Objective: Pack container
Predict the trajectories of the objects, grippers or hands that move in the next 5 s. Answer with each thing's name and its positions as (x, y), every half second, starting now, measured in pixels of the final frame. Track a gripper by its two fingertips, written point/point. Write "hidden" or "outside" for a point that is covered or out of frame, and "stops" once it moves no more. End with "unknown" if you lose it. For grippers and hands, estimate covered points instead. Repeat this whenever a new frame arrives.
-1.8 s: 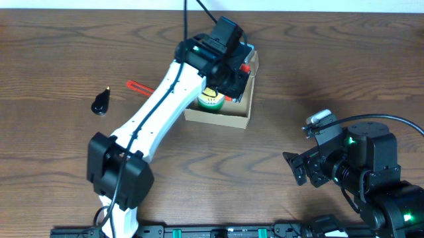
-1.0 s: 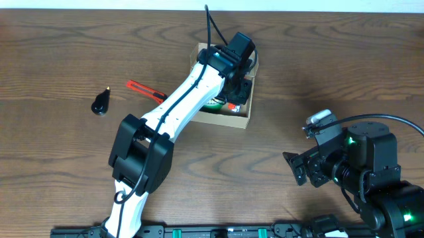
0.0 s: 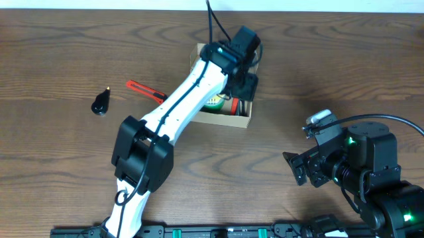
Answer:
black correction tape dispenser: (101, 102) (101, 102) (101, 102) (101, 102) (101, 102) (101, 102) (101, 102) (101, 103) (104, 95) hidden (242, 81)
robot's left gripper: (232, 89)/(251, 94) (141, 42)/(166, 33) (101, 71)/(121, 59) (71, 83)/(102, 78) (84, 94)/(113, 99) (90, 100)/(116, 105) (97, 101)/(110, 103) (99, 102)/(109, 103) (100, 101)/(109, 100) (147, 59)/(158, 58) (238, 78)/(248, 79)

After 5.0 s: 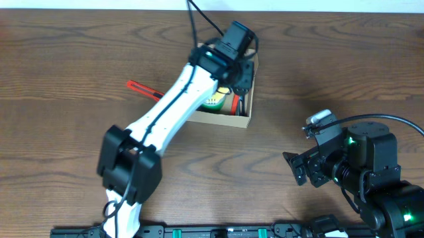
black correction tape dispenser: (242, 81) (244, 89) (238, 96) (233, 99) stops
red utility knife: (147, 93) (147, 93) (147, 93) (147, 93) (147, 93) (147, 93) (147, 93) (147, 93) (147, 93) (150, 91) (179, 76)
robot's left gripper: (238, 78)/(248, 79) (241, 87)/(251, 87) (238, 87)/(255, 87) (230, 86)/(247, 87) (146, 59)/(164, 46) (148, 87)/(163, 71) (145, 89)/(160, 73) (149, 100)/(163, 85) (153, 98)/(161, 90) (158, 96)/(161, 92) (158, 82)/(163, 78)

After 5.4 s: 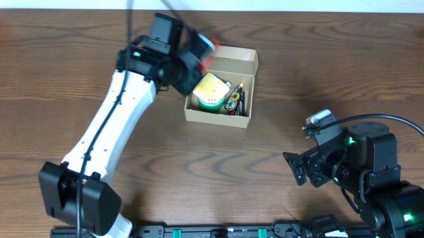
red utility knife: (203, 63) (223, 92) (224, 102) (220, 110) stops
robot's left gripper: (195, 75)/(199, 79) (211, 92)/(211, 98) (214, 95)/(212, 102) (213, 92)/(211, 104) (209, 95)/(210, 100) (192, 62)/(192, 62) (155, 55)/(156, 55) (171, 61)/(172, 61) (180, 58)/(181, 58) (189, 61)/(189, 61) (190, 58)/(190, 58)
robot's right gripper: (285, 154)/(320, 135) (285, 154)/(320, 135) (285, 154)/(320, 135) (285, 154)/(320, 135) (285, 154)/(320, 135) (285, 154)/(320, 135) (282, 154)/(316, 134) (279, 104)/(280, 104) (269, 75)/(269, 75) (261, 74)/(261, 74) (257, 64)/(257, 64)

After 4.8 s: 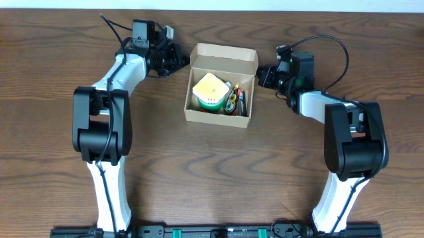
cardboard box with hinged lid: (221, 86) (221, 86) (221, 85) (221, 85) (220, 75) (219, 75) (219, 84) (219, 94) stops
robot's left gripper: (189, 60)/(190, 60) (191, 54)/(191, 53) (189, 59)/(189, 59) (190, 59)/(190, 59) (194, 55)/(194, 55) (191, 44)/(192, 44) (186, 50)/(186, 50) (183, 71)/(183, 71) (186, 80)/(187, 81) (189, 101)/(190, 101) (190, 104)/(190, 104)
robot's right gripper: (257, 68)/(257, 68) (256, 63)/(256, 63) (260, 69)/(260, 69) (255, 70)/(255, 70) (246, 55)/(246, 55) (242, 47)/(242, 47) (238, 47)/(238, 47) (235, 58)/(235, 58) (233, 77)/(233, 77) (236, 101)/(236, 101) (237, 101)/(237, 101)

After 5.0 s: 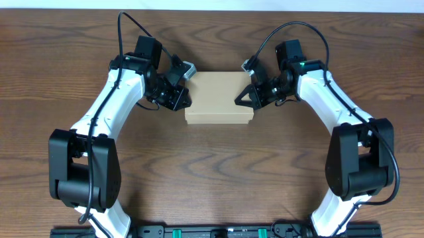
robot's left gripper: (190, 104)/(190, 104) (180, 100)/(181, 100) (179, 137)/(179, 137) (165, 136)/(191, 151) (165, 136)/(191, 151) (120, 130)/(156, 143) (114, 144)/(147, 149) (112, 141)/(145, 145) stops
robot's right gripper: (237, 101)/(237, 101) (255, 83)/(255, 83) (284, 136)/(284, 136) (270, 163)/(299, 140) (270, 163)/(299, 140) (270, 163)/(299, 140) (270, 163)/(299, 140) (270, 163)/(299, 140) (270, 163)/(299, 140) (275, 170)/(305, 148) (267, 179)/(296, 154)

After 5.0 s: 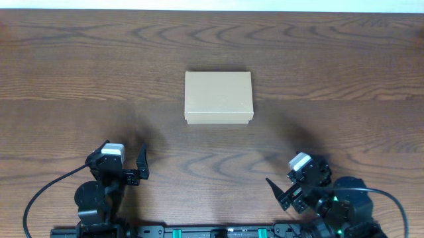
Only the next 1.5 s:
robot's right gripper: (267, 179)/(296, 154) (258, 183)/(283, 159) stops

